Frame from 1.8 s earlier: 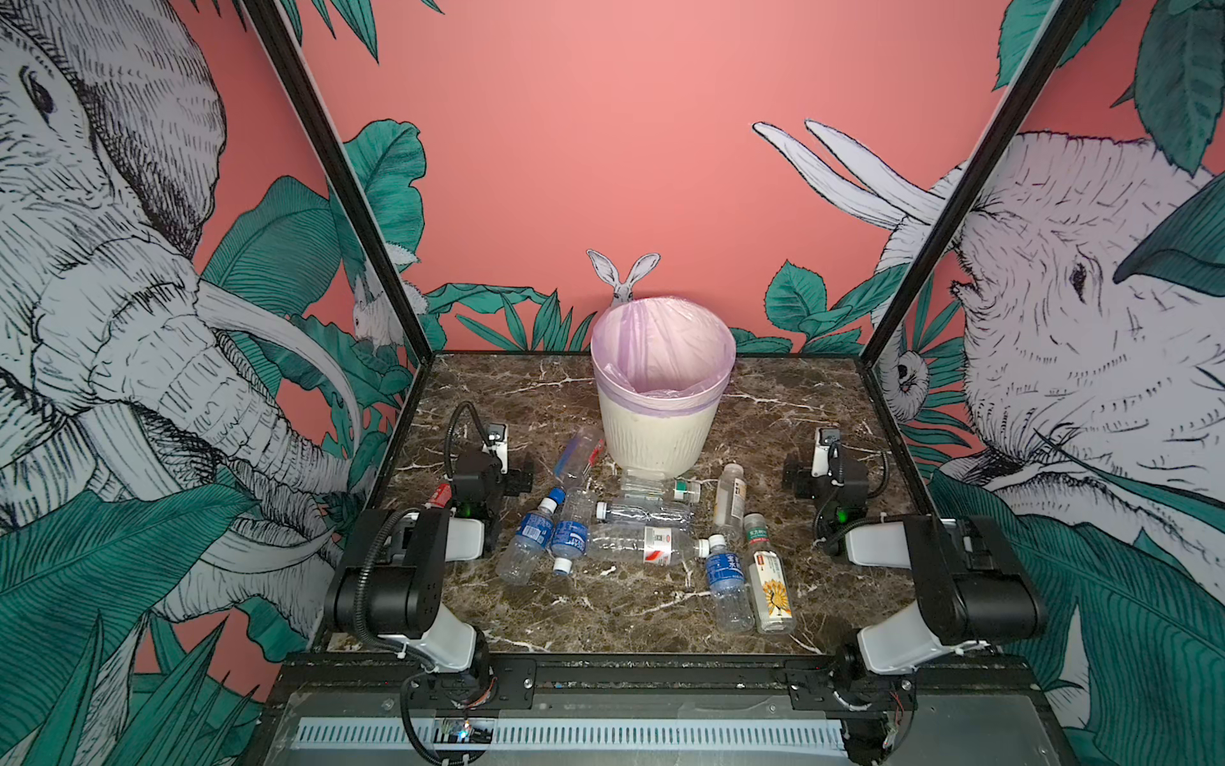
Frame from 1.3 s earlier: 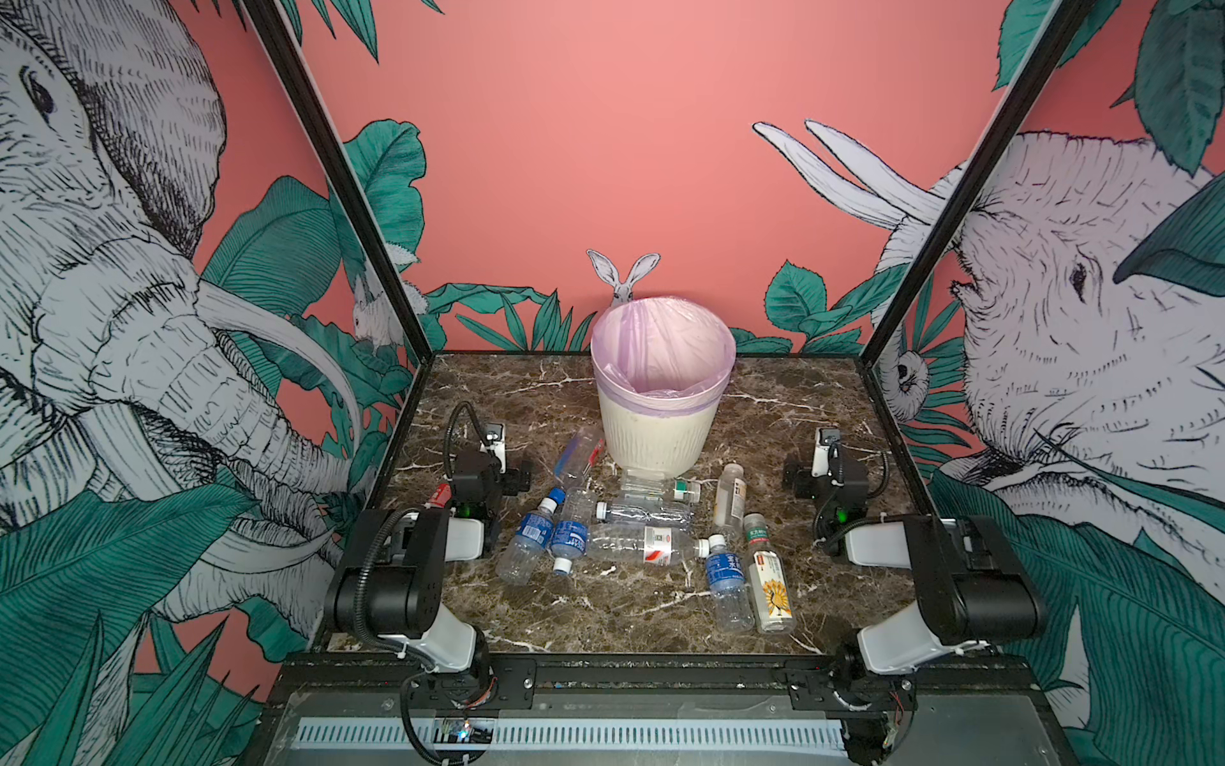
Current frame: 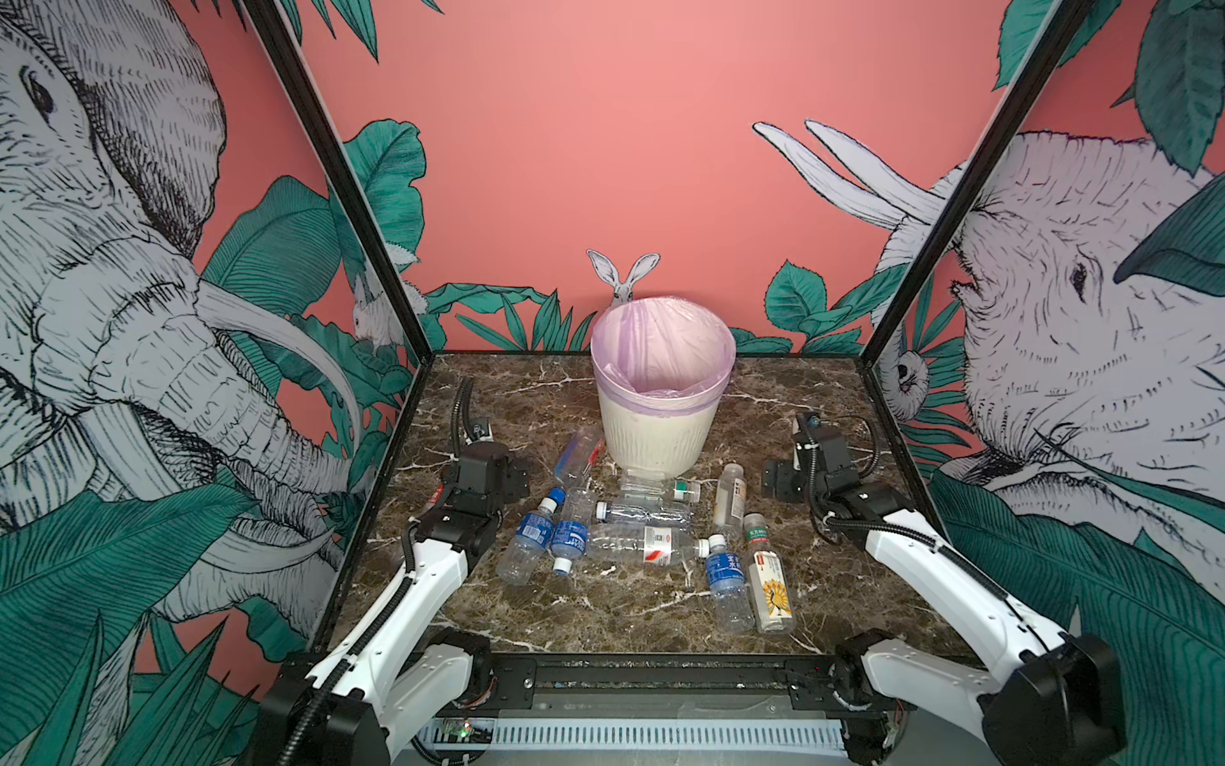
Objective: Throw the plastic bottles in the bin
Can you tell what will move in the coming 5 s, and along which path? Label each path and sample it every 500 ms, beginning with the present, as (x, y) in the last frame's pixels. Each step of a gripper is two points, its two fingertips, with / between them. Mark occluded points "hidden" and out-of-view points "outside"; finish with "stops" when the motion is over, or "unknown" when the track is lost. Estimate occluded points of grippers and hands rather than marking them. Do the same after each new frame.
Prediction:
Coca-Cola bottle with red cap: (433, 513) (433, 513) (433, 513) (454, 516) (469, 515) (477, 508) (482, 492) (530, 486) (551, 488) (586, 381) (644, 307)
robot's left gripper: (464, 468)/(513, 461) (420, 497)/(472, 478) (413, 517)/(460, 492) (427, 525)/(471, 500) (455, 520)/(495, 500) (470, 513)/(497, 504) (474, 483)/(497, 478) (526, 468)/(551, 473) (557, 465)/(580, 479) (586, 367)/(610, 380) (631, 274)/(679, 292)
robot's right gripper: (763, 467)/(811, 468) (745, 482)/(792, 480) stops

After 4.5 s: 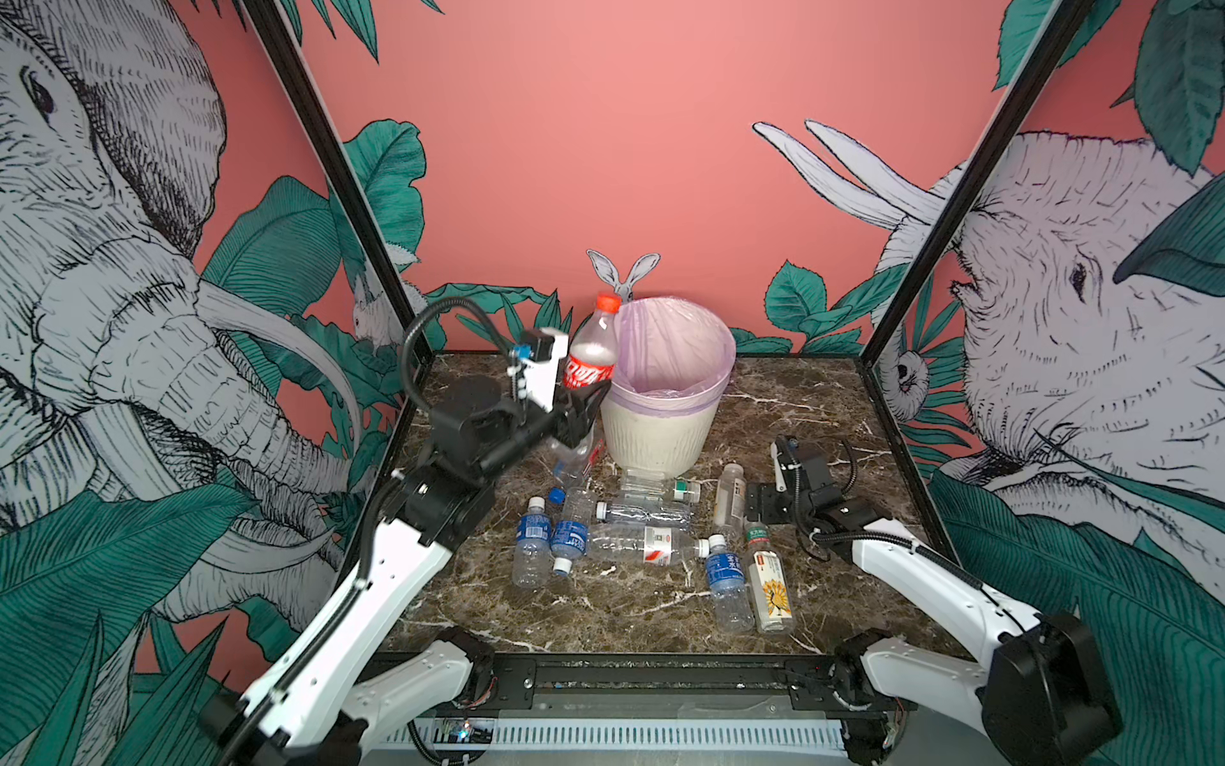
Coca-Cola bottle with red cap: (586, 381) (644, 307) (655, 393) stops
bottle with white and yellow label: (768, 576) (768, 576) (768, 576) (768, 576) (768, 576) (768, 576) (768, 576) (768, 576) (778, 559) (781, 509) (766, 427)
robot's left gripper: (586, 367)/(610, 380) (631, 274)/(679, 292) (577, 287)/(633, 305) (545, 369)/(600, 383) (548, 437)/(595, 450) (568, 451)/(607, 463) (576, 465)/(612, 476) stops
robot's right gripper: (744, 492)/(787, 490) (748, 485)/(792, 484) (750, 489)/(793, 488) (744, 499)/(787, 495) (747, 540)/(790, 534) (749, 572)/(791, 566) (749, 575)/(785, 571) (750, 581)/(785, 575) (761, 567)/(790, 564) (763, 518)/(793, 515) (754, 426)/(786, 420)

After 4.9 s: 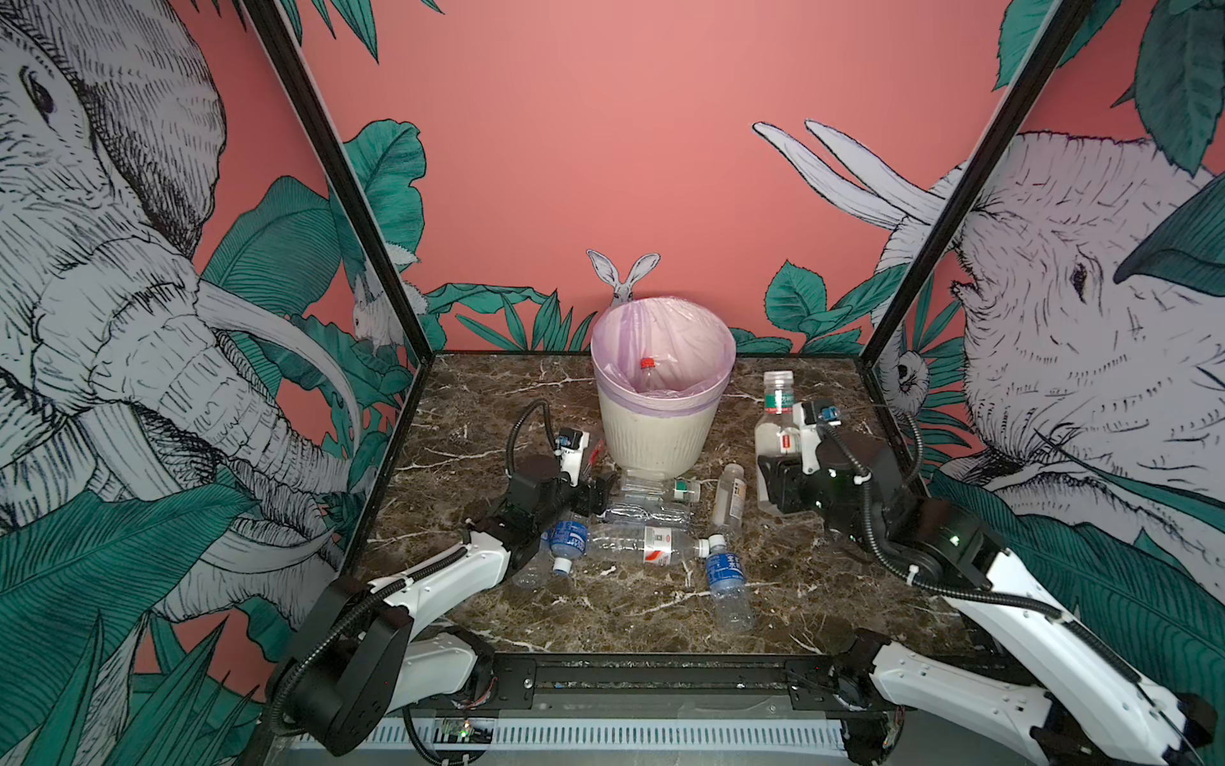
bottle with white and yellow label: (779, 448) (715, 343) (676, 350) (664, 387) stops
robot's left gripper: (581, 461)/(616, 473) (580, 462)/(615, 473) (576, 459)/(612, 470) (572, 461)/(607, 470) (557, 456)/(593, 462) (540, 456)/(577, 458) (532, 462)/(567, 460) (535, 466)/(569, 464) stops
robot's right gripper: (757, 456)/(787, 451) (703, 252)/(751, 247) (682, 293)/(737, 283) (689, 385)/(736, 361) (670, 484)/(695, 456) (639, 531)/(654, 504) (626, 558)/(640, 528) (623, 562)/(637, 530) (623, 564)/(637, 530) (625, 563)/(638, 532) (637, 562)/(647, 539)

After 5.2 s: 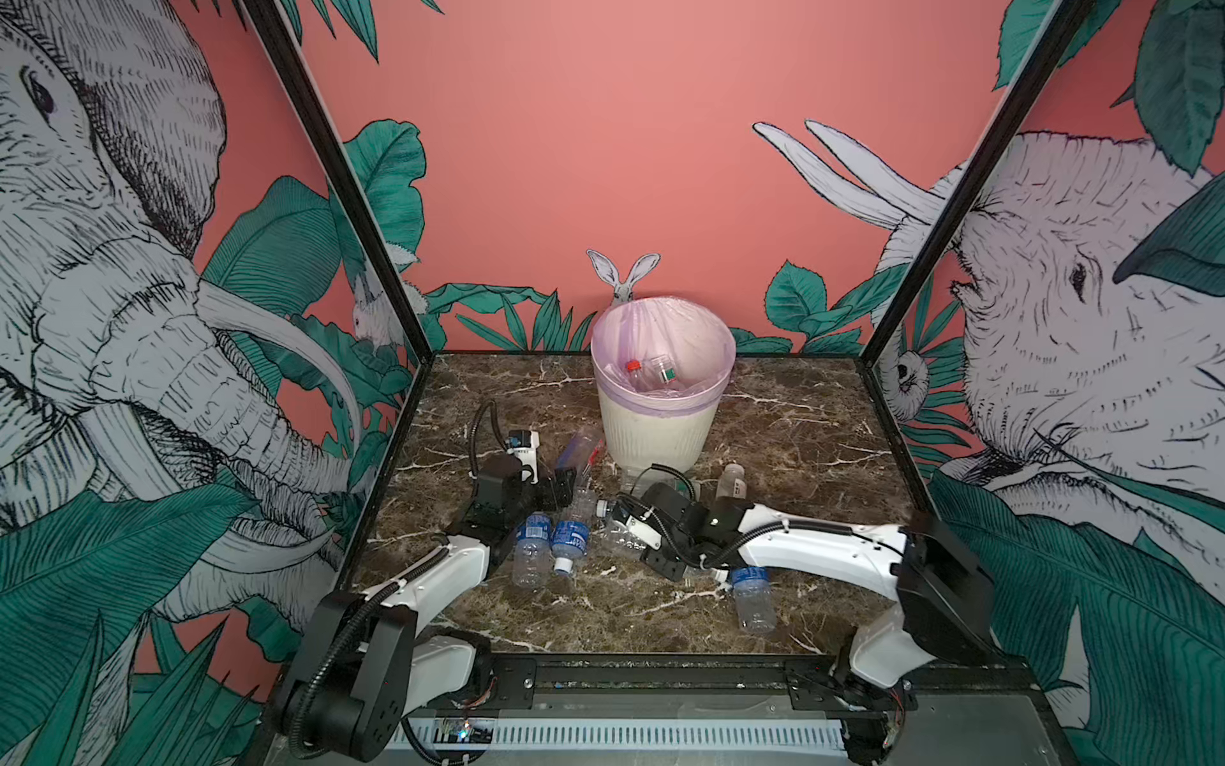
large clear bottle with red and white label: (660, 550) (670, 525) (724, 484) (771, 422) (721, 254) (664, 378) stops
robot's left gripper: (541, 470)/(574, 468) (549, 467)/(580, 467) (554, 462)/(585, 462) (556, 460)/(586, 461) (557, 460)/(587, 461) (555, 459)/(586, 460) (546, 461)/(579, 462) (547, 441)/(583, 443) (559, 445)/(594, 450) (560, 451)/(594, 458) (559, 453)/(590, 460)
robot's right gripper: (645, 559)/(656, 536) (655, 528)/(671, 510) (712, 498)/(732, 485) (754, 438)/(781, 427) (681, 226)/(734, 215) (666, 263)/(722, 250) (723, 359)/(778, 347) (740, 453)/(791, 444) (745, 484)/(794, 475) stops

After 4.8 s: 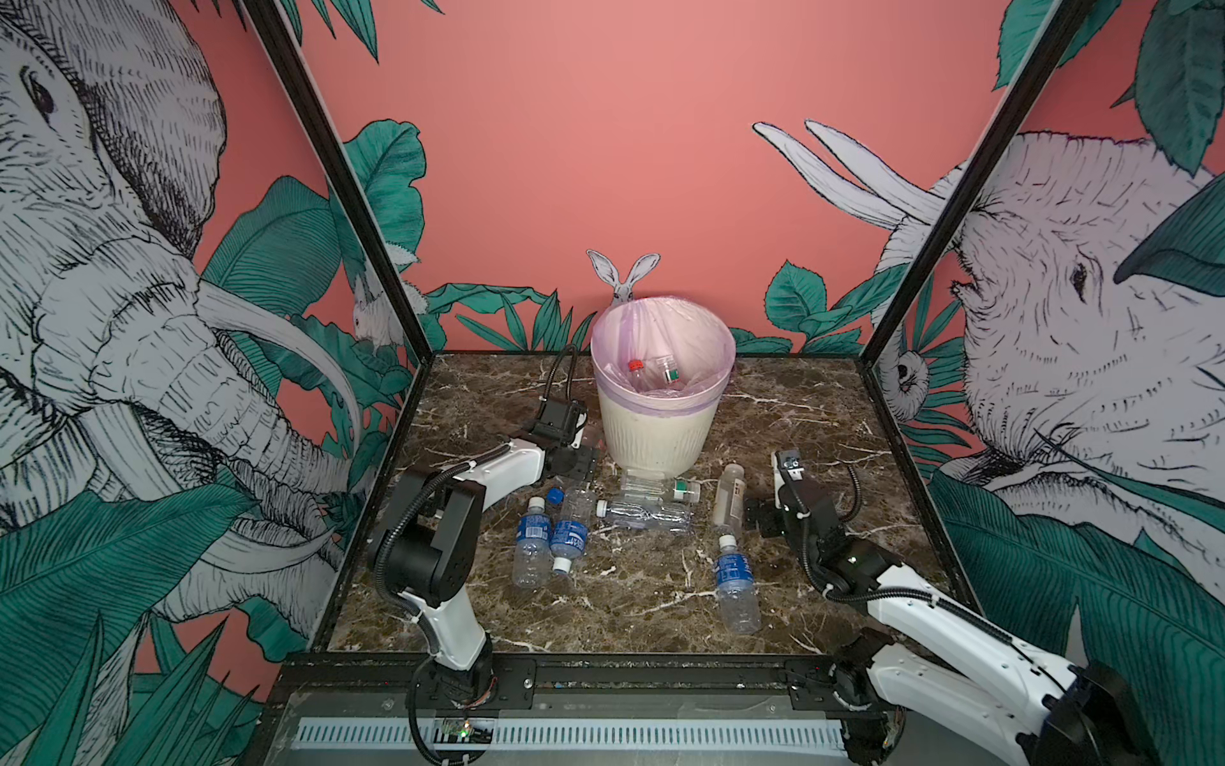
square bottle with blue cap: (574, 462) (572, 462) (563, 462) (560, 464) (559, 457) (575, 388) (645, 358) (659, 373) stops
robot's left gripper: (560, 454)/(593, 462) (557, 453)/(588, 460) (552, 451)/(576, 457) (542, 462)/(567, 468) (543, 465)/(569, 474) (557, 385)/(587, 395) (628, 270)/(678, 283) (588, 294)/(642, 310) (557, 375)/(609, 390) (552, 439)/(599, 453) (555, 469)/(598, 482)
robot's right gripper: (745, 489)/(793, 482) (744, 489)/(793, 482) (744, 489)/(790, 483) (740, 489)/(785, 482) (738, 490)/(782, 483) (735, 493)/(779, 486) (737, 491)/(781, 485) (735, 490)/(780, 484) (727, 493)/(769, 487) (722, 534)/(765, 524) (715, 562)/(757, 553)

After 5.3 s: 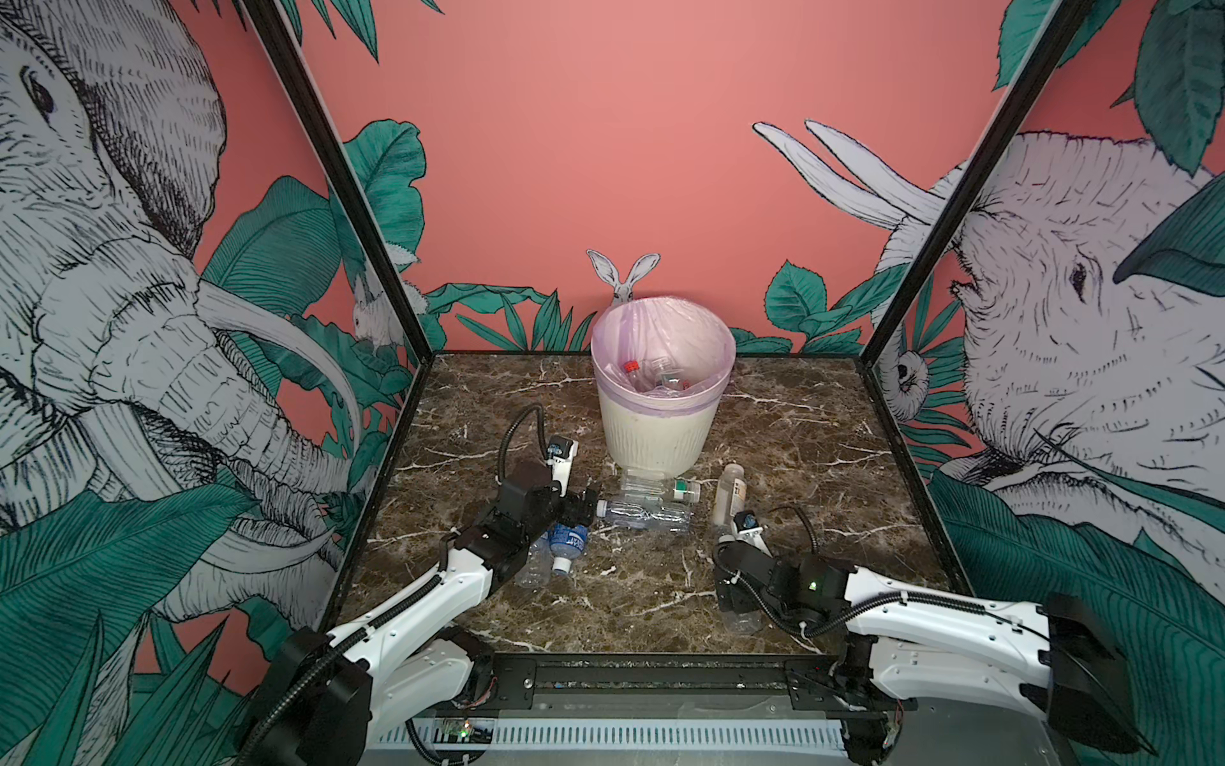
blue-label bottle with white cap: (735, 584) (733, 584) (730, 584) (722, 580) (715, 514) (714, 373) (667, 322) (651, 366) (656, 375) stops
robot's left gripper: (557, 468)/(600, 482) (556, 466)/(598, 480) (556, 467)/(598, 481) (556, 469)/(598, 483) (556, 471)/(599, 484) (557, 472)/(599, 486) (556, 470)/(598, 484) (552, 468)/(597, 482) (529, 474)/(577, 482) (510, 506)/(561, 507) (506, 526)/(556, 524)
robot's right gripper: (716, 577)/(758, 568) (708, 591)/(750, 582) (712, 600)/(746, 593) (709, 596)/(737, 587) (699, 558)/(728, 545) (695, 414)/(732, 400) (647, 281)/(703, 264) (707, 321)/(767, 306) (722, 425)/(773, 414) (710, 456)/(757, 446) (705, 458)/(751, 449)

